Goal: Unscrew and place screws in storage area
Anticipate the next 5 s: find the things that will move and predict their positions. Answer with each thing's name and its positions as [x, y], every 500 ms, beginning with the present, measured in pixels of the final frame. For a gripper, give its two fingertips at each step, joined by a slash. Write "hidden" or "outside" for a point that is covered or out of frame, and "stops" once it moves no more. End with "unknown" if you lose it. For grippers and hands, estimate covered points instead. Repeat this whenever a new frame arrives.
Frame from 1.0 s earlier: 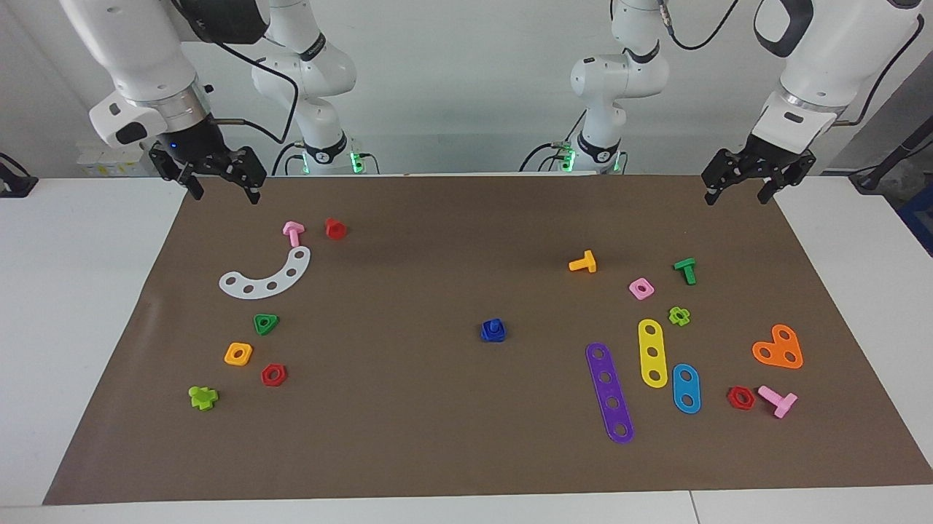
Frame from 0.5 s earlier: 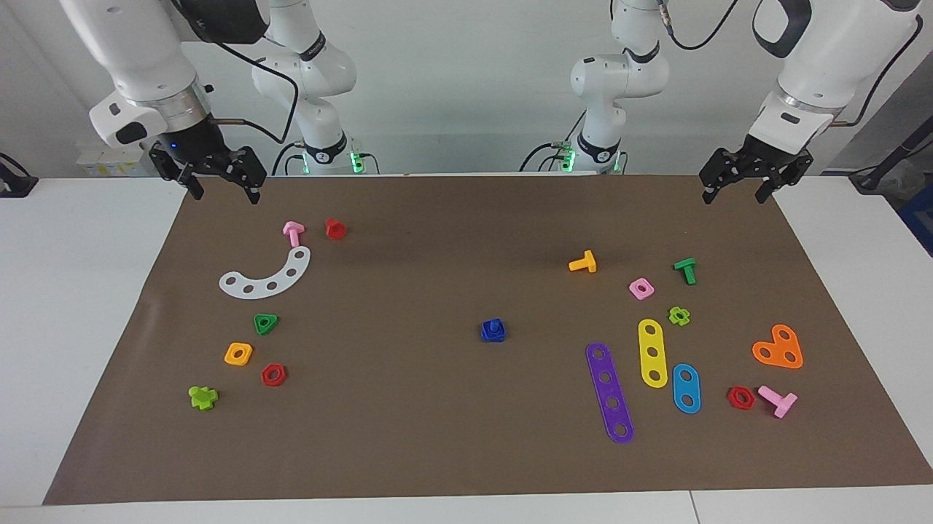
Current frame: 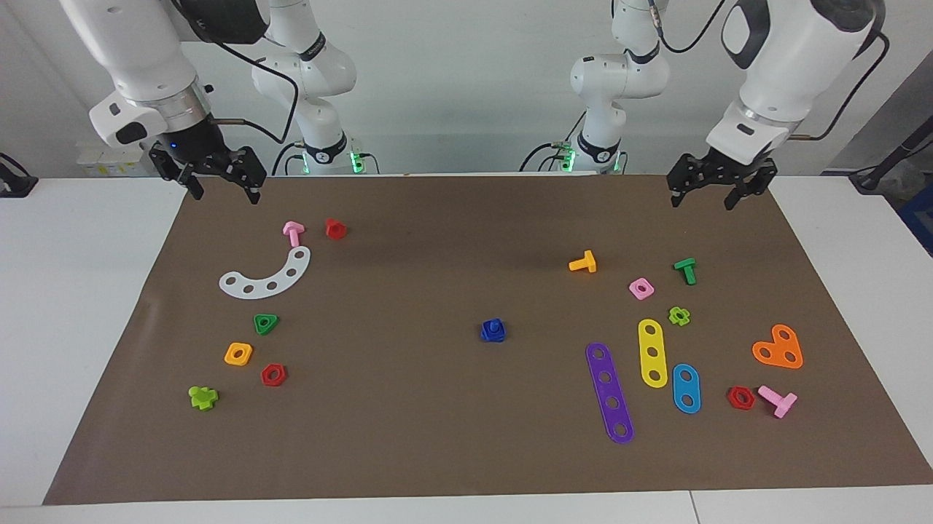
blue square nut: [493, 329] [493, 329] [493, 329] [493, 329] [493, 329] [493, 329] [495, 326] [505, 319] [551, 316] [604, 303] [599, 306]
robot's left gripper: [650, 212]/[698, 214] [555, 280]/[599, 279] [497, 317]/[537, 314] [487, 332]/[524, 330] [482, 334]/[515, 333] [483, 333]/[508, 332] [486, 331]/[506, 330] [490, 321]/[510, 319] [565, 316]/[586, 313] [599, 306]/[618, 305] [591, 305]/[612, 304]
robot's right gripper: [200, 195]/[253, 200] [200, 195]/[253, 200] [201, 196]/[253, 200] [201, 195]/[253, 200] [201, 196]/[253, 200] [201, 196]/[254, 200] [201, 195]/[253, 199] [200, 195]/[253, 199] [214, 195]/[268, 198] [335, 240]/[386, 244] [453, 298]/[497, 303]

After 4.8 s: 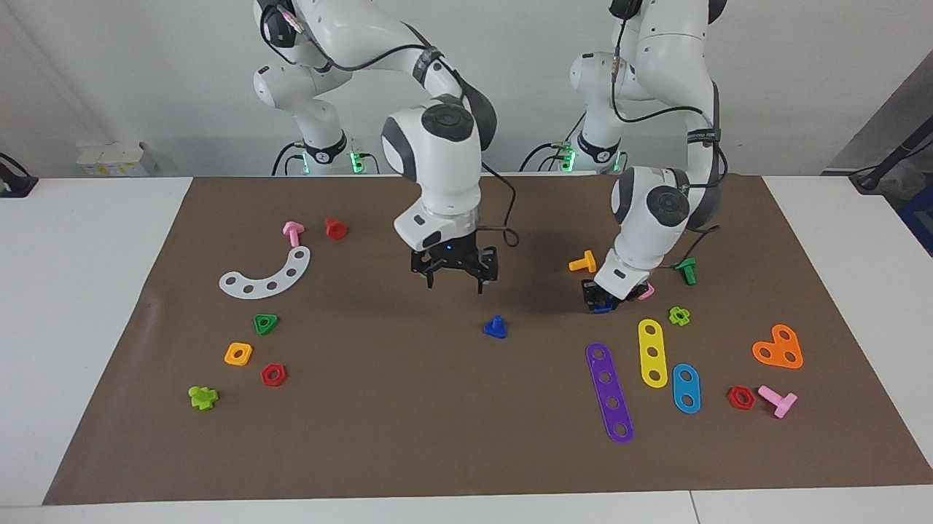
blue triangle-head screw: [496, 327] [496, 327] [496, 327] [495, 327] [461, 334] [355, 326] [302, 322] stops
robot's left gripper: [592, 306]/[611, 305] [583, 303]/[621, 300] [642, 271]/[683, 269] [687, 224]/[731, 224] [697, 183]/[745, 183] [707, 177]/[757, 177] [715, 179]/[767, 179] [718, 183]/[770, 184] stops
robot's right gripper: [431, 285]/[477, 290] [476, 325]/[518, 328] [486, 329]/[508, 330] [489, 329]/[503, 330] [475, 332]/[484, 333] [341, 326]/[351, 326] [287, 323]/[295, 323] [298, 323]/[306, 323] [267, 315]/[307, 314] [205, 238]/[255, 241] [169, 180]/[222, 181]

